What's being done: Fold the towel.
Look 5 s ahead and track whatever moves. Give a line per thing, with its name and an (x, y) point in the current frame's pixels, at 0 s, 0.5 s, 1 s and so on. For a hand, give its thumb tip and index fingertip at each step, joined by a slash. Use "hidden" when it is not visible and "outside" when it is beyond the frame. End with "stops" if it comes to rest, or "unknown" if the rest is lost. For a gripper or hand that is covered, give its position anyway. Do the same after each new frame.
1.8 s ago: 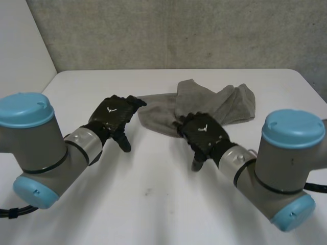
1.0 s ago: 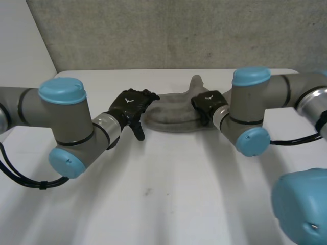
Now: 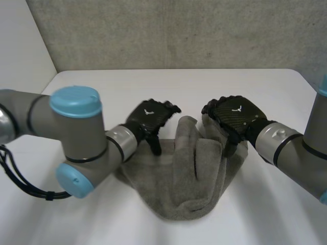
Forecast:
gray towel: (184, 167) (184, 167) (176, 106) (169, 115) (164, 144) (161, 149) (167, 143) (180, 129) (182, 114) (180, 80) (178, 108)
left black-gloved robot hand: (157, 153)/(180, 111) (167, 177)/(190, 139) (141, 108)/(152, 85) (118, 132)/(127, 114) (111, 177)/(125, 139) (122, 173)/(136, 136) (118, 143)/(128, 123) (84, 100)/(89, 84) (67, 78)/(71, 62) (88, 77)/(88, 59) (92, 124)/(96, 108)
right black-gloved robot hand: (227, 155)/(203, 112) (231, 147)/(202, 116) (244, 75)/(230, 53) (235, 100)/(225, 83) (235, 145)/(219, 127) (241, 153)/(221, 133) (251, 138)/(232, 118) (278, 101)/(260, 81) (295, 88)/(274, 67) (275, 87)/(259, 67) (273, 134)/(251, 110)

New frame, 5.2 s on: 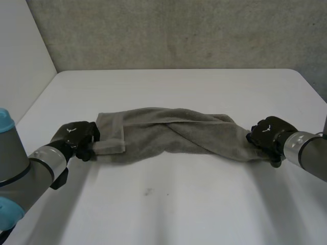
gray towel: (176, 136) (182, 150) (179, 117) (176, 85) (172, 53) (202, 126) (184, 163) (184, 165) (184, 165) (184, 157) (184, 138)
left black-gloved robot hand: (89, 156)/(97, 141) (78, 154)/(84, 137) (72, 119)/(75, 102) (67, 85)/(67, 66) (61, 51)/(58, 31) (86, 103)/(83, 87) (91, 163)/(100, 124) (103, 154)/(117, 113) (100, 158)/(112, 133) (100, 155)/(108, 140) (102, 140)/(108, 128)
right black-gloved robot hand: (276, 165)/(250, 139) (299, 191)/(259, 150) (299, 140)/(267, 103) (299, 88)/(275, 55) (299, 36)/(284, 8) (281, 112)/(259, 93) (255, 149)/(235, 131) (252, 152)/(230, 134) (252, 149)/(231, 131) (250, 143)/(230, 125) (244, 132)/(227, 114)

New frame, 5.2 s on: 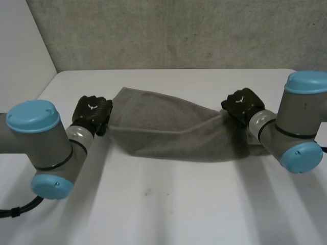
gray towel: (184, 130) (182, 131) (190, 124) (186, 119) (183, 118) (182, 120) (182, 121) (187, 137) (186, 134) (184, 135) (183, 136)
left black-gloved robot hand: (103, 134)/(108, 122) (96, 139)/(103, 127) (90, 125)/(94, 112) (71, 108)/(80, 89) (62, 110)/(74, 90) (61, 125)/(72, 107) (60, 139)/(71, 124) (72, 139)/(83, 124) (101, 120)/(109, 107) (100, 128)/(110, 104) (99, 137)/(110, 101)
right black-gloved robot hand: (242, 128)/(225, 110) (253, 141)/(240, 116) (279, 119)/(266, 100) (305, 98)/(286, 76) (314, 101)/(292, 77) (311, 118)/(290, 96) (308, 136)/(288, 116) (296, 134)/(276, 114) (262, 117)/(249, 102) (270, 131)/(256, 113) (278, 145)/(263, 125)

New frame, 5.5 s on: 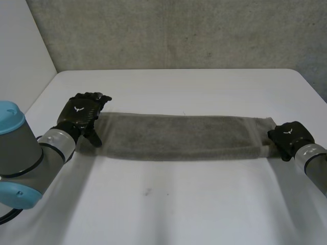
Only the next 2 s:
gray towel: (181, 137) (184, 140) (187, 142) (186, 143) (183, 143)
right black-gloved robot hand: (286, 159)/(270, 137) (225, 164)/(208, 142) (164, 168)/(145, 148) (171, 160)/(151, 135) (196, 149)/(175, 117)

